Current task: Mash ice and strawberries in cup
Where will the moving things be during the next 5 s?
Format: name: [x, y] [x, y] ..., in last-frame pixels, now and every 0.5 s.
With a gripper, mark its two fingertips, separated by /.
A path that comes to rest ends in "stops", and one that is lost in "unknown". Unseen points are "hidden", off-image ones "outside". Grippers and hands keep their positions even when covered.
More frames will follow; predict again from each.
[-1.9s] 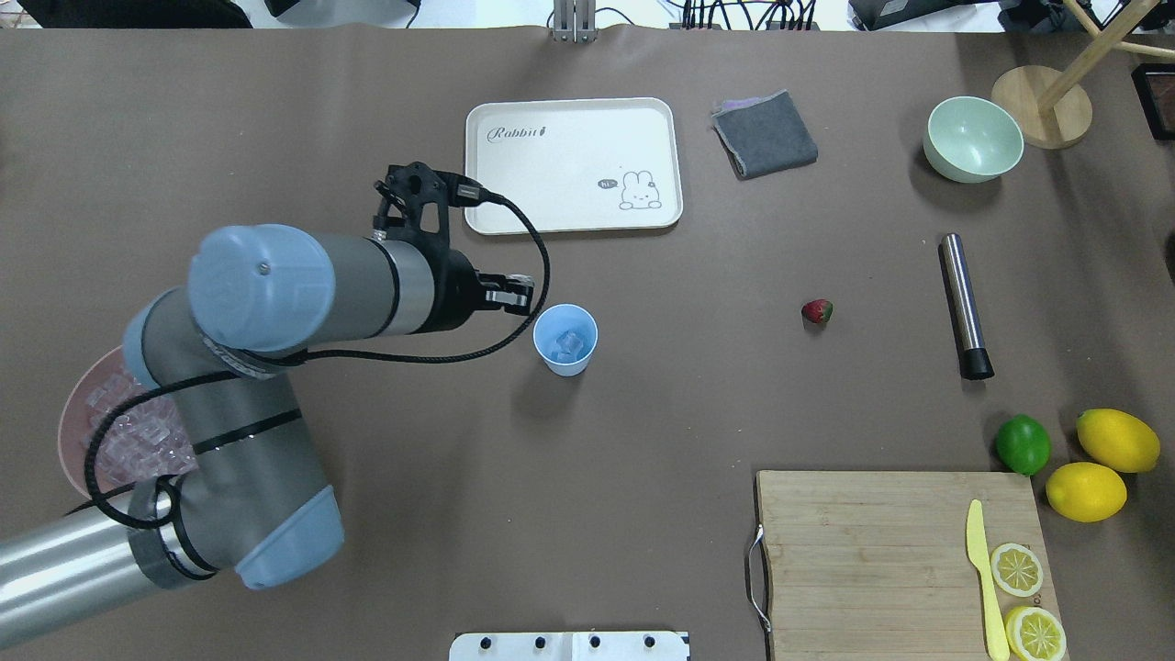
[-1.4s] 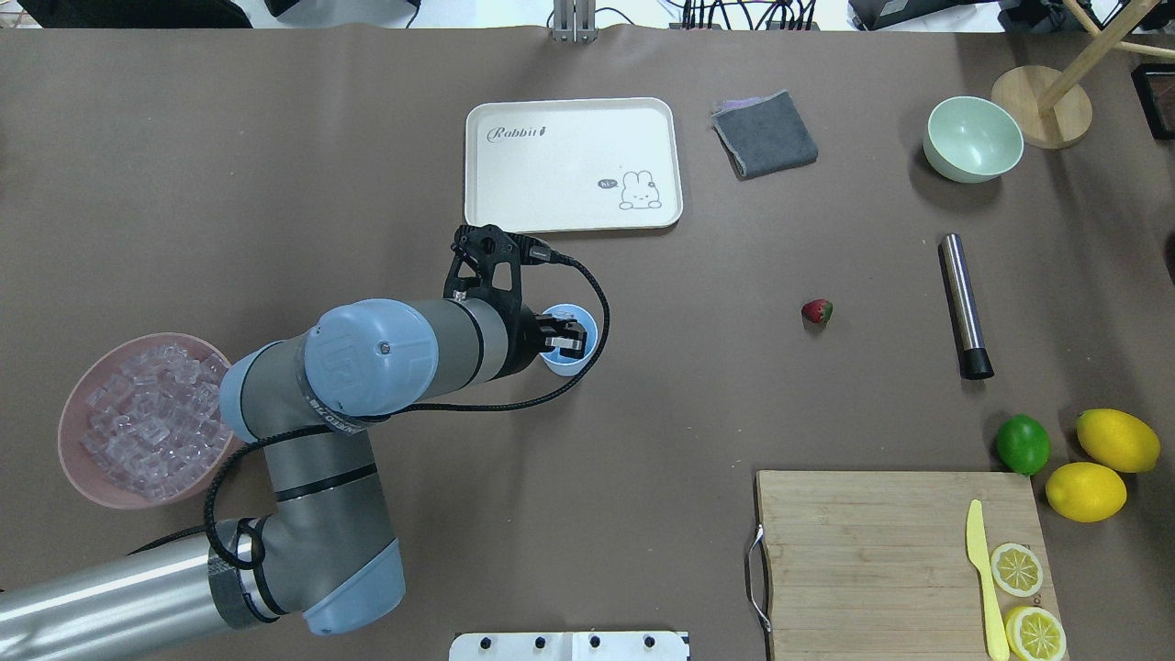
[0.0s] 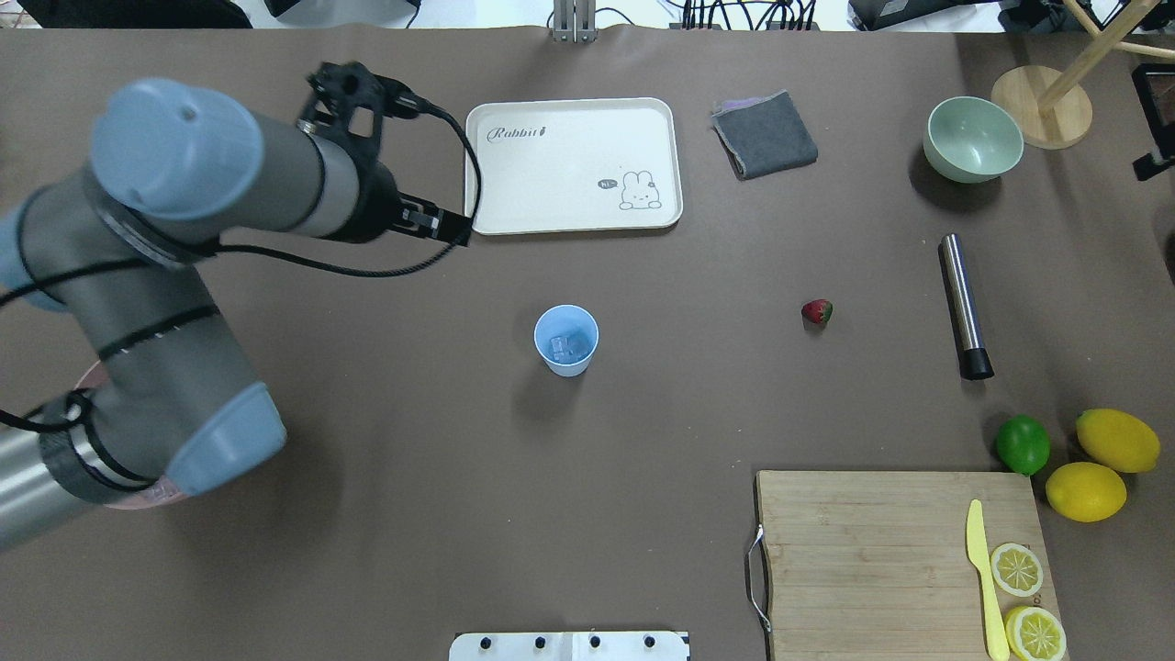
red strawberry: [817, 312] [817, 312] [817, 312] [817, 312] [817, 312] [817, 312] [817, 312] [817, 308] [817, 296] [807, 282] [730, 255]
robot's left gripper: [394, 212]/[465, 234] [238, 150]/[312, 170] [91, 133]/[164, 147] outside/[8, 167] outside outside outside stops
robot's right gripper: [1146, 176]/outside [997, 167]/[1070, 162] [897, 196]/[967, 188] [842, 235]/[906, 223] [800, 279]/[861, 263] [782, 304]/[840, 286] [783, 307]/[838, 291] [792, 315]/[843, 301] [801, 315]/[832, 306] [802, 279]/[824, 274] [719, 253]/[743, 253]

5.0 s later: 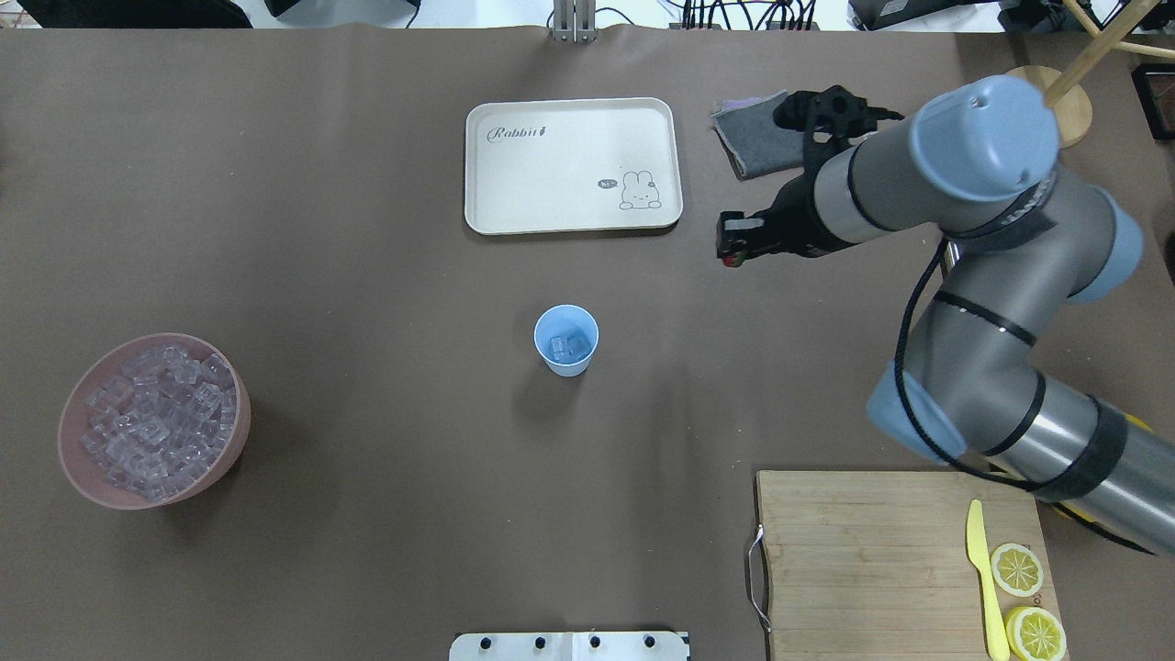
red strawberry: [732, 253] [621, 311] [553, 336] hidden hidden hidden [556, 343] stops
robot's right gripper: [722, 252]/[746, 252] [605, 312]/[631, 312] [553, 328]/[581, 328] [541, 332]/[568, 331] [547, 332]/[574, 332] [549, 325]/[584, 325] [539, 309]/[614, 310] [700, 253]/[774, 264] [863, 215]/[935, 224] [920, 218]/[989, 223] [917, 229]/[981, 233]

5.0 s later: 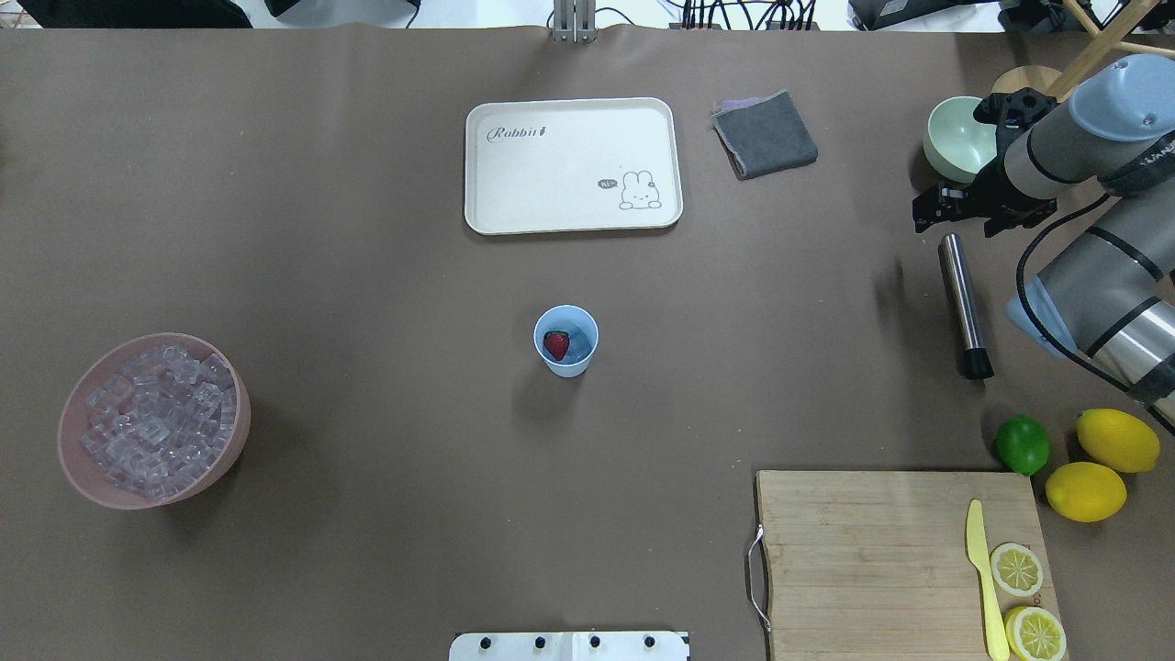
steel muddler with black tip: [964, 307] [964, 307] [962, 306] [958, 305] [943, 282] [906, 227] [794, 192] [684, 160] [607, 170] [582, 192] [557, 213]
robot's right gripper: [918, 229]/[982, 232] [912, 244]/[976, 246] [916, 250]/[976, 251] [928, 253]/[955, 254] [919, 228]/[937, 229] [885, 163]/[904, 167] [780, 116]/[800, 119] [652, 65]/[674, 66] [580, 92]/[601, 88] [535, 166]/[555, 157] [513, 162]/[533, 150]

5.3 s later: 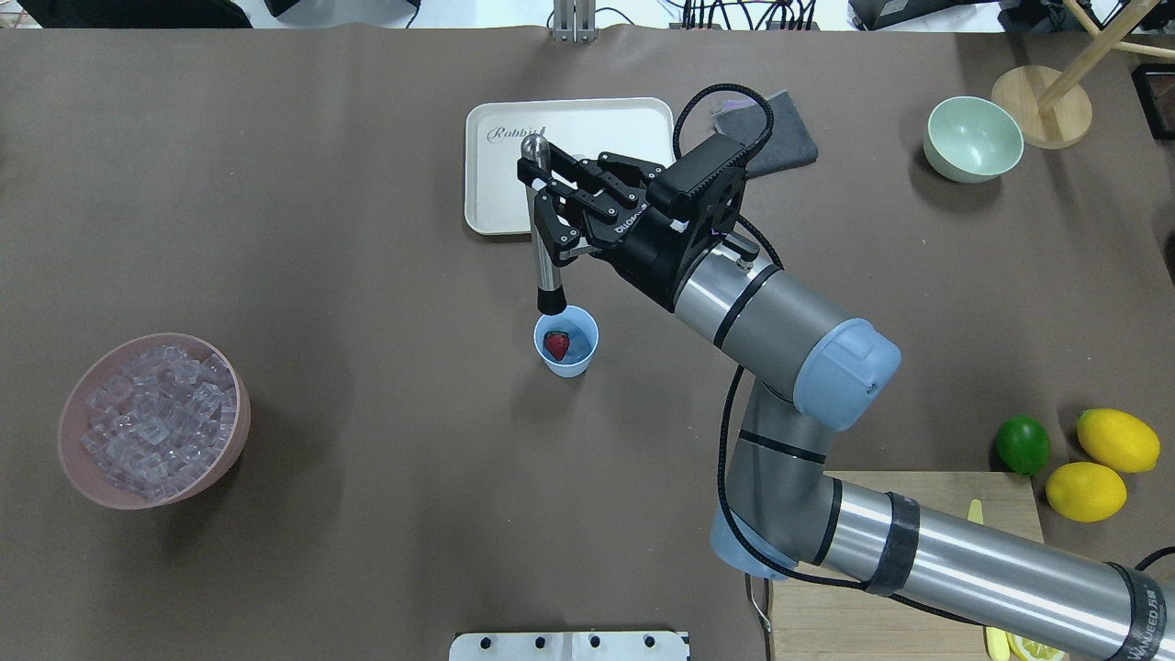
steel muddler with black tip: [543, 224] [546, 247] [549, 269] [550, 287] [536, 272] [526, 234] [536, 229] [553, 263] [549, 256] [540, 238] [550, 205]
robot's right gripper: [517, 163]/[538, 151] [520, 188]/[540, 175] [521, 217]/[540, 205] [521, 237]/[540, 224] [506, 225]/[526, 212] [496, 164]/[517, 151] [506, 165]/[527, 153] [525, 208]/[545, 196] [532, 231]/[551, 219] [523, 216]/[542, 204] [507, 143]/[529, 130]

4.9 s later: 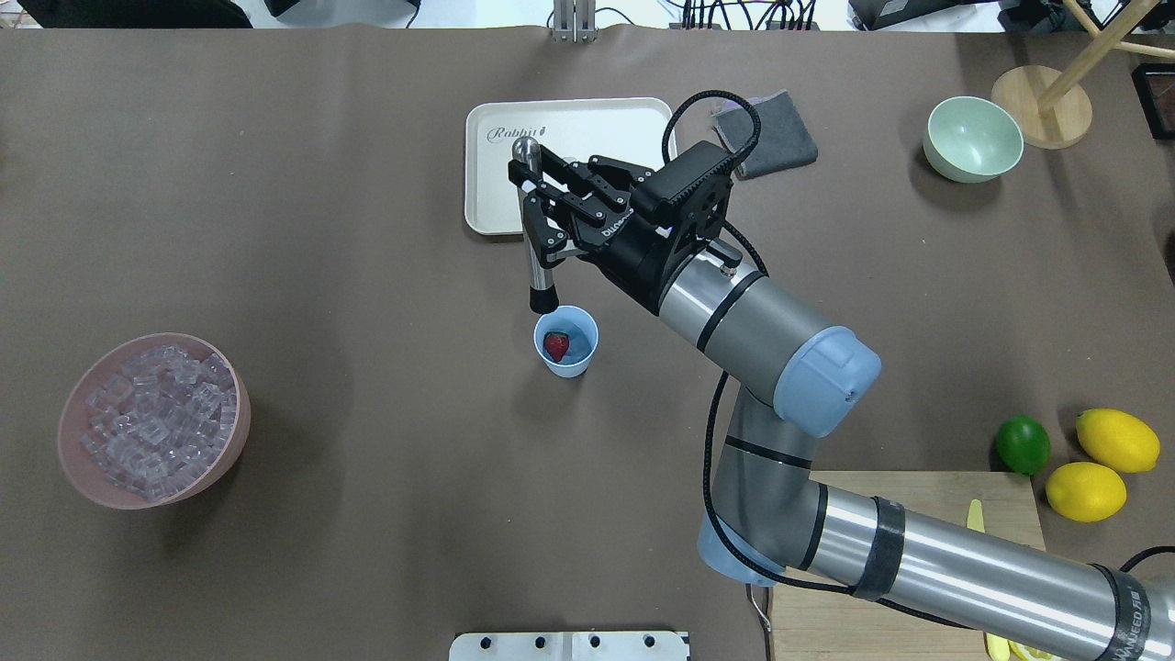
steel muddler with black tip: [534, 226] [586, 156] [814, 118] [983, 184] [996, 247] [982, 288] [969, 303] [964, 307] stops
robot's right gripper: [508, 165]/[530, 152] [539, 84]/[563, 73] [784, 37]/[806, 27] [941, 118]/[962, 112] [965, 196]/[986, 195] [952, 238]/[973, 238] [937, 255]/[957, 255] [931, 254]/[951, 253] [931, 226]/[985, 224] [1071, 194]/[1156, 183] outside

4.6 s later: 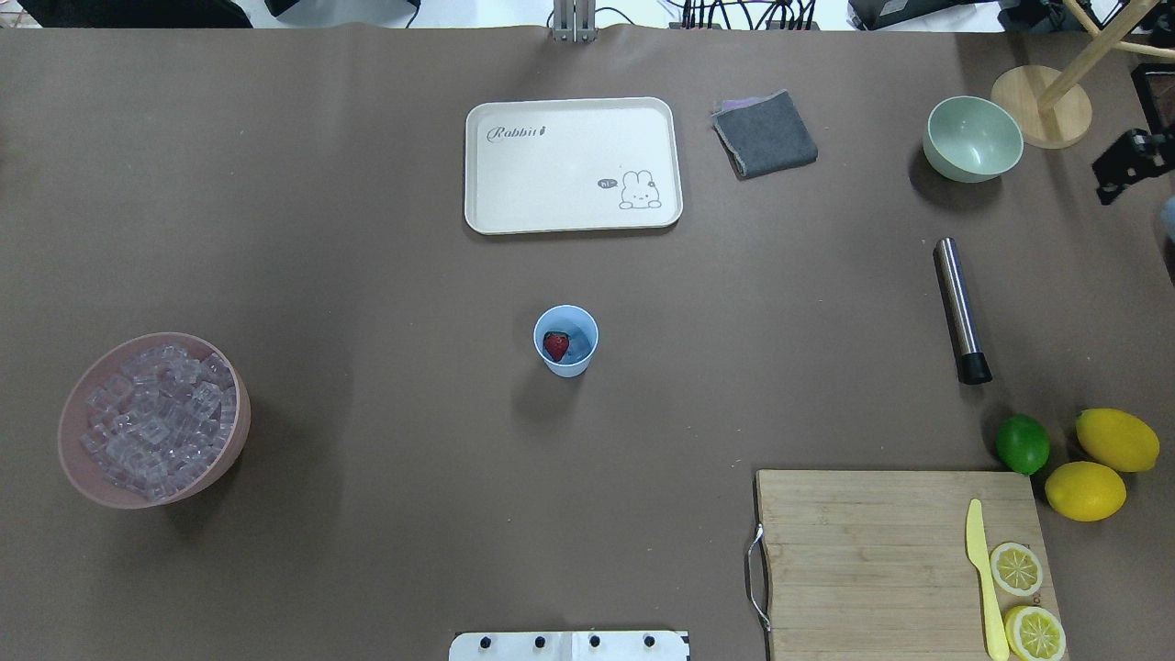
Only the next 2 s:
robot's right gripper: [1107, 201]/outside outside outside outside outside

